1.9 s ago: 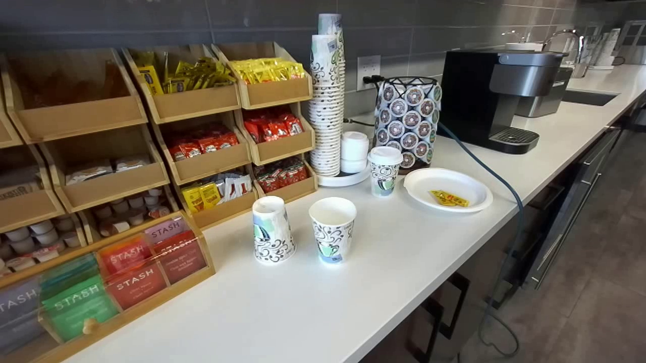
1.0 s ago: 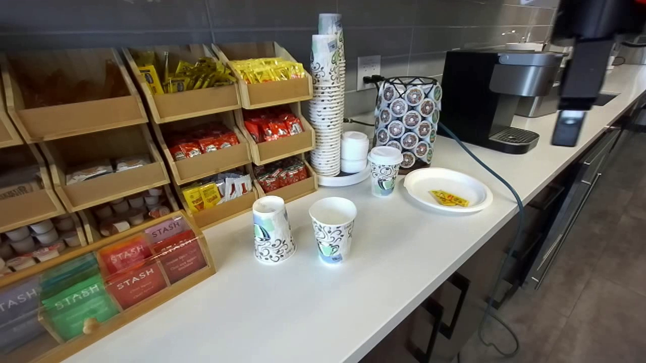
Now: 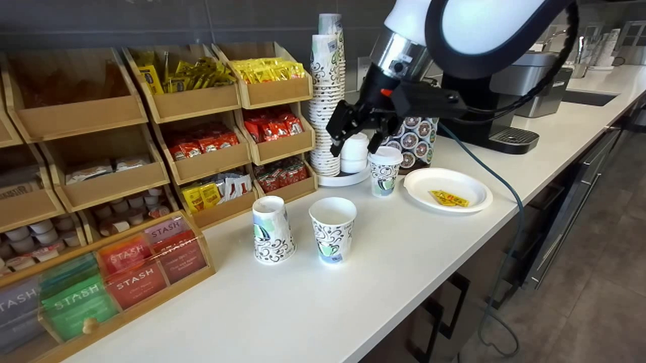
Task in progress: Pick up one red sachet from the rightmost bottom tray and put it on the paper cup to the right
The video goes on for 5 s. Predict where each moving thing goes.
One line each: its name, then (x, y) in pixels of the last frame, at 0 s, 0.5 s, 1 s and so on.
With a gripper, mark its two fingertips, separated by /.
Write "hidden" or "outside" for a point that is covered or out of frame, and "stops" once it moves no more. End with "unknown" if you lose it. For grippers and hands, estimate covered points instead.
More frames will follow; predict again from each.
gripper: (370, 151)/(336, 154) (352, 156)/(318, 161) (351, 154)/(318, 159) (334, 169)/(305, 178) (314, 165)/(289, 177) (312, 167)/(290, 180) (305, 170)/(285, 181) (300, 171)/(285, 180) stops

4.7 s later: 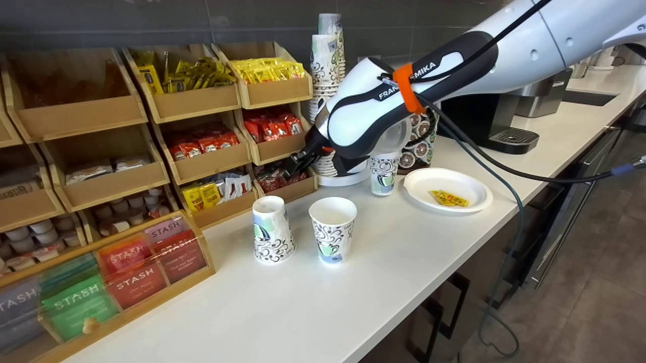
dark red sachet: (285, 176) (285, 176) (285, 176) (291, 174) (299, 170) (306, 169) (327, 175) (350, 186) (350, 181) (357, 167) (366, 151)
gripper: (298, 173)/(286, 179) (298, 174)/(288, 179) (292, 174)/(292, 174) (296, 168)/(296, 168) (303, 164)/(303, 164) (307, 159)/(307, 159) (328, 164)/(327, 164) (349, 174)/(349, 175) (349, 166)/(349, 166) (355, 157)/(355, 157) (372, 138)/(372, 138)

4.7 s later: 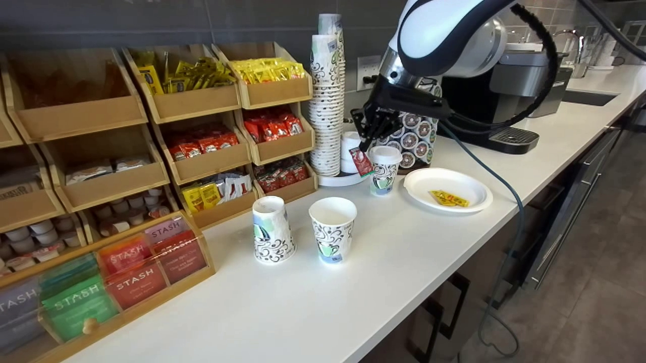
dark red sachet: (361, 161) (369, 145) (372, 131) (378, 129) (379, 131) (380, 135) (381, 138) (381, 142) (380, 145) (383, 147) (385, 148)
gripper: (362, 150)/(362, 150) (372, 132)/(372, 132) (377, 118)/(377, 117) (384, 116)/(384, 116) (385, 116)/(384, 116) (390, 124)/(390, 124) (392, 131)/(391, 131) (389, 131)/(389, 131) (389, 135)/(388, 135) (400, 136)/(383, 127) (411, 132)/(378, 120)

